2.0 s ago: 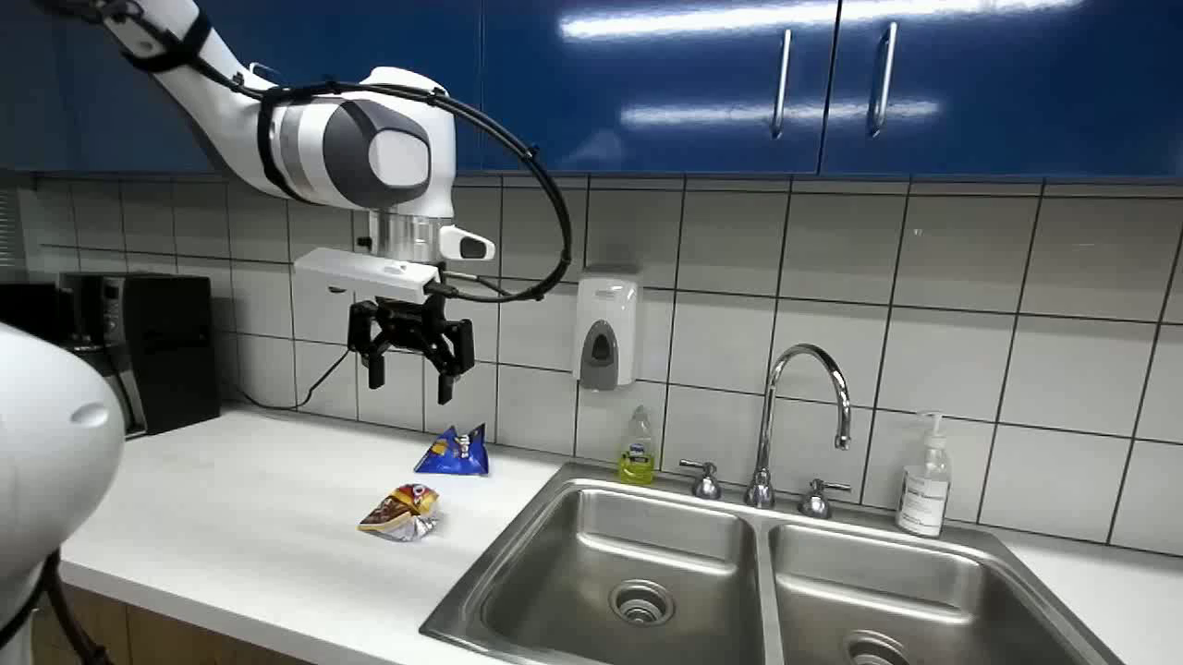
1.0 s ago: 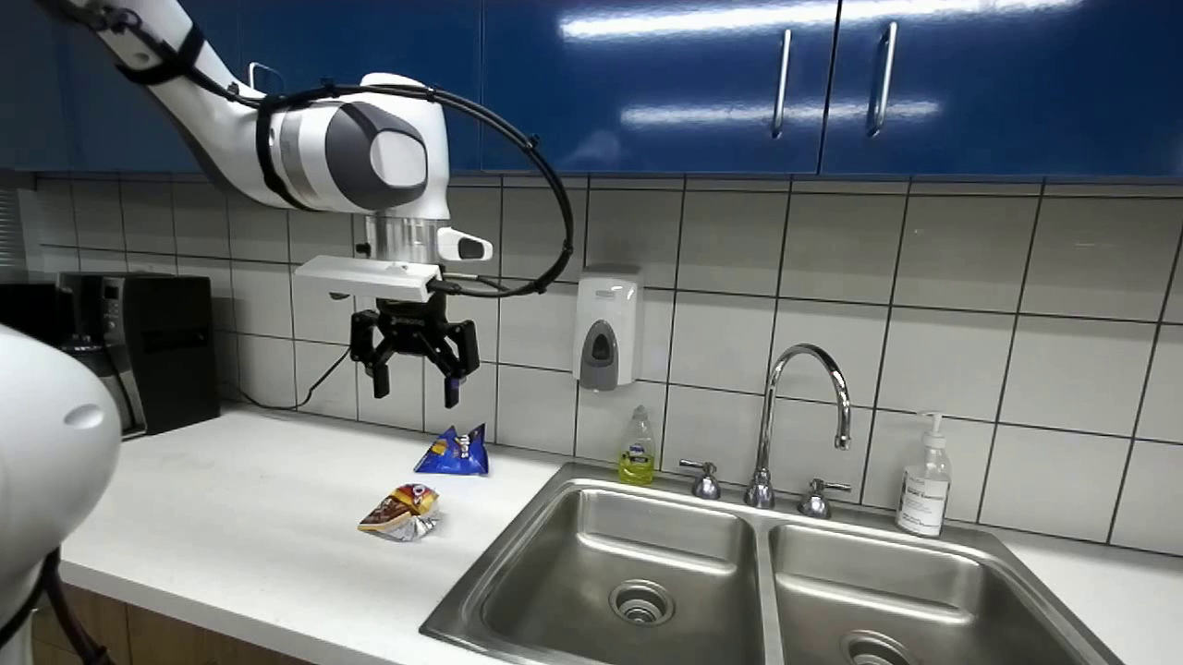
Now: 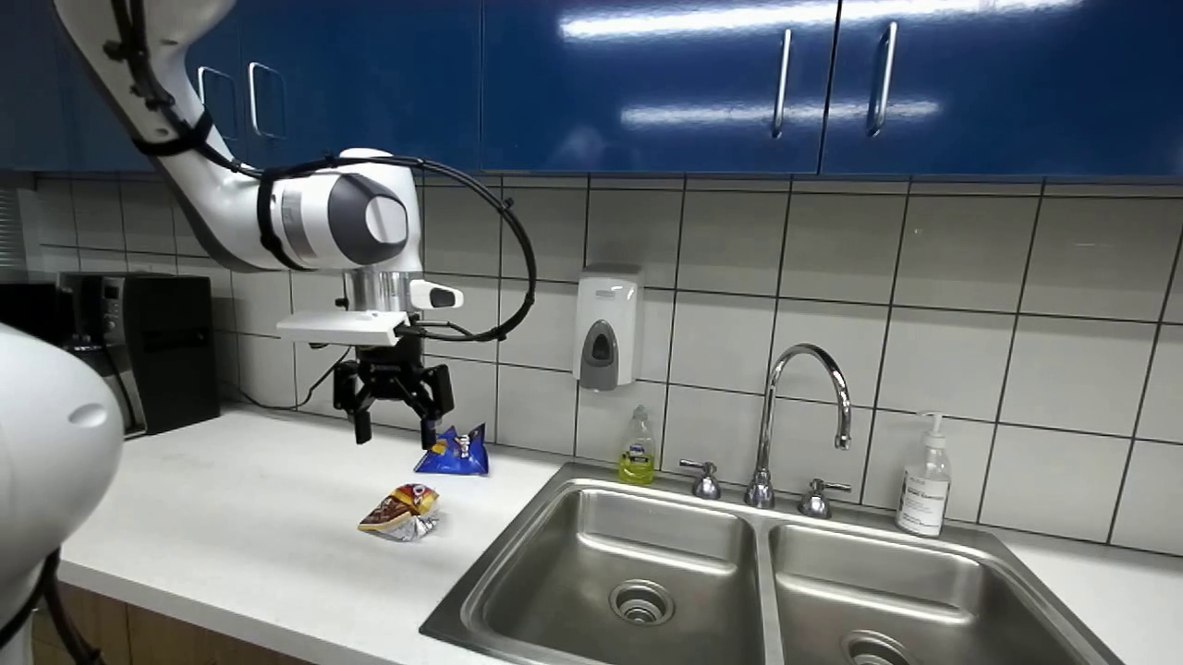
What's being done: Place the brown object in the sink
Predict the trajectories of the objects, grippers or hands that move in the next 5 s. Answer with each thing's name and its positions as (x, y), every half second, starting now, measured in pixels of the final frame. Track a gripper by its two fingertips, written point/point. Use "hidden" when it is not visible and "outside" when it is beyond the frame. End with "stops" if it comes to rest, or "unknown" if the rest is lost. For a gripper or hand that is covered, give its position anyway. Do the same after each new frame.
gripper: (429, 446)/(366, 442) (418, 459)/(361, 455) (414, 467)/(362, 461) (411, 487)/(364, 478) (409, 490)/(369, 480) (429, 493)/(397, 483) (425, 496)/(396, 486) (422, 496)/(394, 486) (417, 504)/(391, 494) (410, 505)/(400, 501) (405, 504)/(405, 504)

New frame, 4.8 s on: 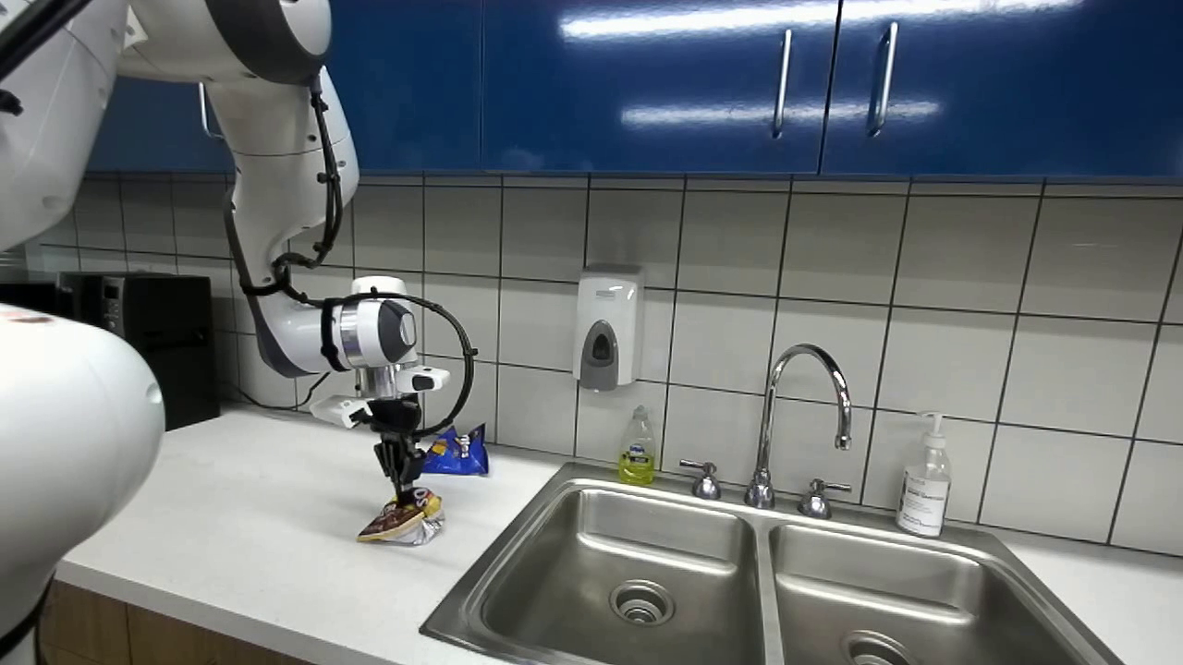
brown snack bag: (405, 519) (410, 498) (415, 478) (445, 454) (494, 457) (553, 475) (599, 516) (627, 568) (631, 613) (629, 640) (630, 641)
gripper: (406, 503)/(405, 503) (406, 503)/(405, 503) (414, 468)/(414, 468) (442, 438)/(442, 438) (493, 444)/(493, 443) (555, 459)/(555, 459) (602, 496)/(602, 496) (630, 556)/(630, 556) (632, 597)/(631, 596) (633, 623)/(629, 619) (644, 622)/(620, 599)

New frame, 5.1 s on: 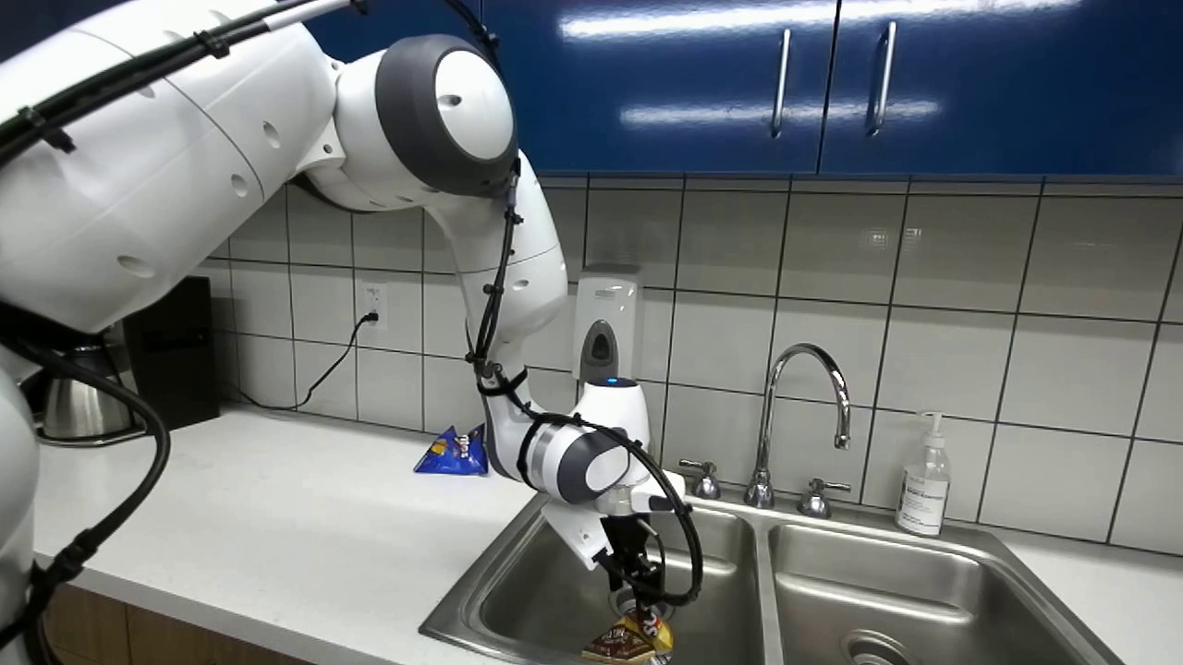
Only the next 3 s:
gripper: (644, 619)/(617, 593) (637, 579)/(594, 553) (623, 565)/(570, 548) (615, 549)/(556, 540) (591, 532)/(530, 523) (569, 520)/(504, 509) (560, 519)/(493, 507)

